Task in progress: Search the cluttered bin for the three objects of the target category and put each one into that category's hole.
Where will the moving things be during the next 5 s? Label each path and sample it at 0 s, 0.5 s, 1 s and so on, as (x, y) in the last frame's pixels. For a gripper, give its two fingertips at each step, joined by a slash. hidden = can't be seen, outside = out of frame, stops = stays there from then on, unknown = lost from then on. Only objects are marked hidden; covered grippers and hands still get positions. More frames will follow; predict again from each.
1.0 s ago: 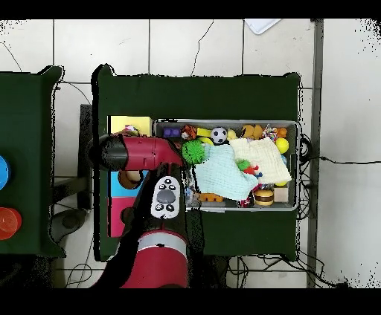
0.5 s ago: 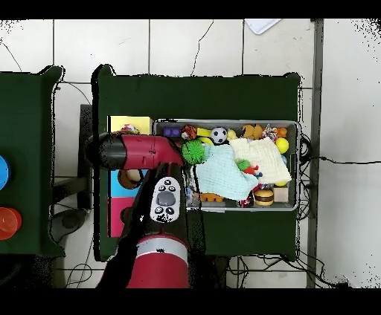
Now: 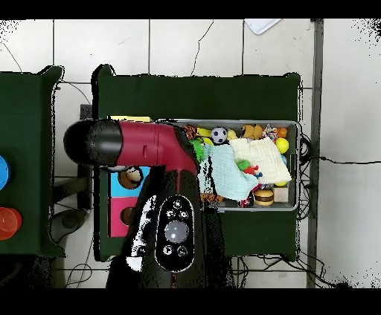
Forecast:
robot gripper: (114, 133)/(114, 153) (158, 129)/(158, 149) (211, 129)/(211, 149) (234, 130)/(234, 149) (241, 126)/(241, 144) (253, 113)/(253, 131) (251, 112)/(251, 129) (251, 115)/(251, 131) (262, 115)/(263, 132) (282, 122)/(285, 139) (282, 128)/(286, 144)

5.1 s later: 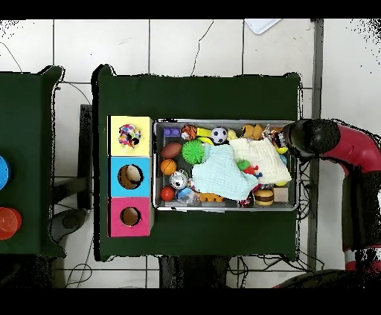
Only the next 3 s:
multicolored rope ball: (270, 133) (268, 136) (268, 136) (268, 137) (266, 136) (257, 135) (240, 133)
robot gripper: (281, 129)/(285, 145) (271, 130)/(275, 146) (269, 131)/(273, 146) (268, 131)/(272, 145) (267, 132)/(270, 143) (258, 129)/(261, 141) (242, 127)/(245, 138)

